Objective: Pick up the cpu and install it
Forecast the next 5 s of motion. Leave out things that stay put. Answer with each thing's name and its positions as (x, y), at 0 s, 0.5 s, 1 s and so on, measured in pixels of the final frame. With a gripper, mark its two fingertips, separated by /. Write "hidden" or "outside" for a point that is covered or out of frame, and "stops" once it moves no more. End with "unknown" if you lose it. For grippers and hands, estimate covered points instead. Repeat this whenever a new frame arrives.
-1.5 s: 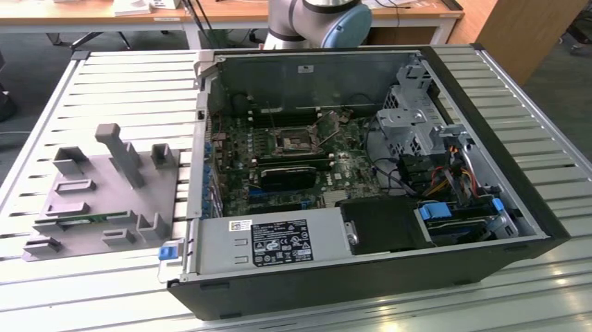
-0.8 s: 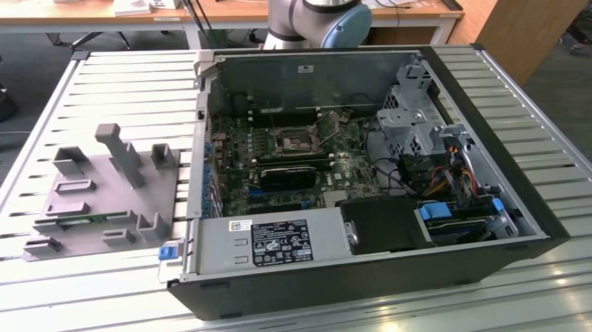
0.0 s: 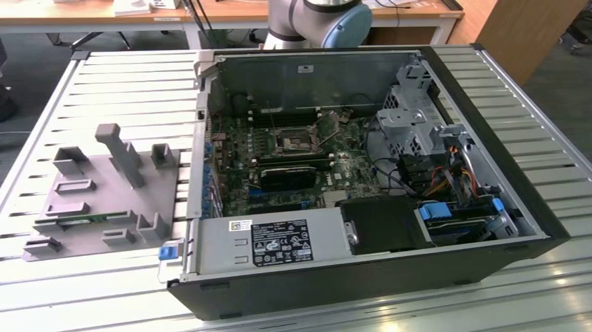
silver square cpu: hidden hidden hidden (14, 101) (15, 100) (16, 97) (17, 96) (21, 95) (29, 95) (38, 94) (45, 93)
gripper: (15, 122)/outside (27, 121)/outside (38, 120)/outside (48, 120)/(10, 122) (55, 119)/(17, 122) (53, 117)/(15, 119) (52, 115)/(14, 117) (57, 115)/(19, 117) (66, 114)/(28, 116) (72, 113)/(35, 116) (78, 113)/(41, 115)

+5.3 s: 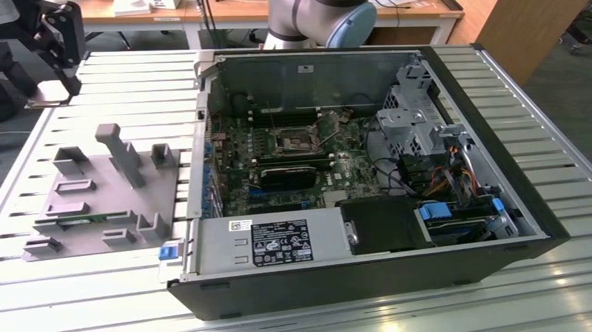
silver square cpu: (50, 93) (55, 93) (61, 93) (66, 92) (72, 92) (77, 92) (81, 91) (86, 91) (90, 91) (95, 91) (99, 91)
gripper: (81, 113)/(44, 115) (87, 112)/(50, 115) (91, 112)/(55, 114) (97, 112)/(60, 114) (102, 111)/(65, 114) (106, 111)/(70, 113) (111, 110)/(74, 113) (115, 110)/(79, 112) (120, 110)/(84, 112) (124, 109)/(88, 112) (128, 109)/(92, 111)

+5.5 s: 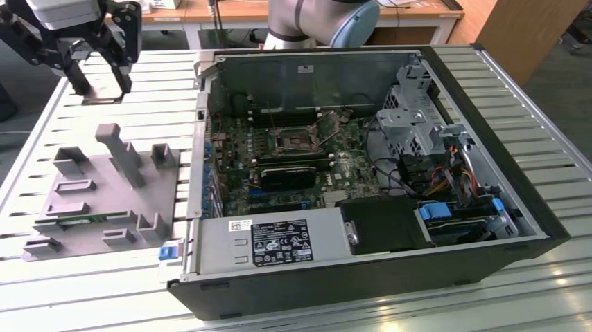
silver square cpu: (104, 90) (108, 90) (113, 90) (116, 90) (119, 89) (124, 89) (127, 89) (129, 89) stops
gripper: (131, 109)/(96, 111) (136, 109)/(100, 111) (140, 108)/(105, 110) (142, 108)/(107, 110) (146, 108)/(111, 110) (149, 108)/(114, 110) (152, 107)/(116, 110) (153, 107)/(118, 110) stops

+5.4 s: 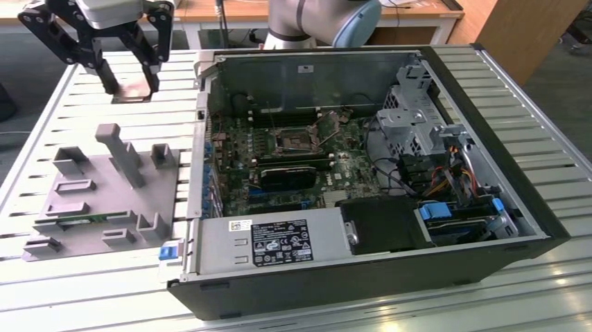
silver square cpu: (133, 89) (137, 89) (140, 89) (144, 89) (147, 89) (150, 89) (153, 89) (156, 89) (159, 89) (162, 89) (165, 88)
gripper: (158, 107)/(123, 109) (160, 107)/(125, 109) (164, 107)/(129, 109) (168, 106)/(133, 108) (171, 106)/(136, 108) (175, 106)/(140, 108) (178, 106)/(143, 108) (180, 105)/(145, 107) (182, 105)/(148, 107) (185, 105)/(150, 107) (187, 105)/(153, 107)

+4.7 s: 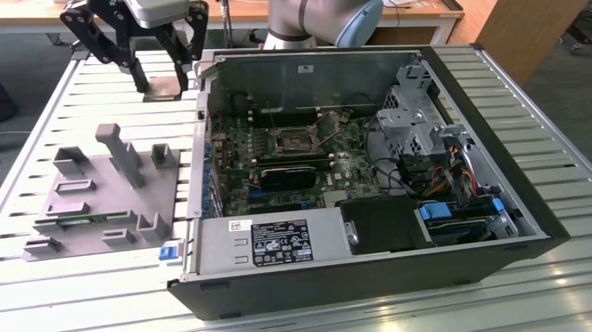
silver square cpu: (163, 89) (166, 88) (169, 88) (172, 88) (175, 88) (177, 88) (180, 88) (183, 88) (185, 87) (188, 87) (191, 87)
gripper: (186, 105)/(152, 107) (189, 105)/(154, 107) (191, 104)/(157, 107) (194, 104)/(160, 106) (197, 104)/(163, 106) (199, 104)/(165, 106) (202, 104)/(168, 106) (204, 104)/(170, 106) (207, 103)/(173, 105) (210, 103)/(176, 105) (212, 103)/(178, 105)

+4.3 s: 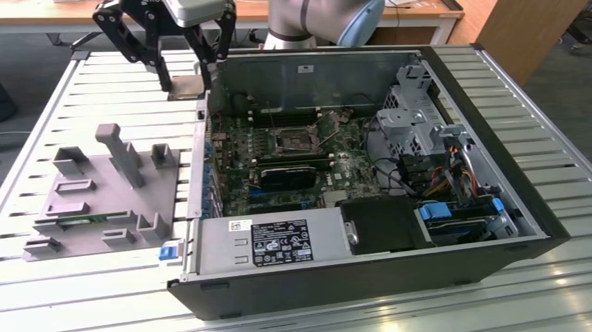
silver square cpu: (187, 87) (190, 87) (192, 87) (195, 87) (197, 87) (199, 87) (201, 87) (203, 86) (205, 86) stops
gripper: (208, 103)/(175, 105) (211, 103)/(177, 105) (213, 103)/(180, 105) (216, 103)/(182, 105) (217, 102)/(184, 105) (220, 102)/(186, 104) (222, 102)/(188, 104) (224, 102)/(190, 104) (225, 102)/(192, 104) stops

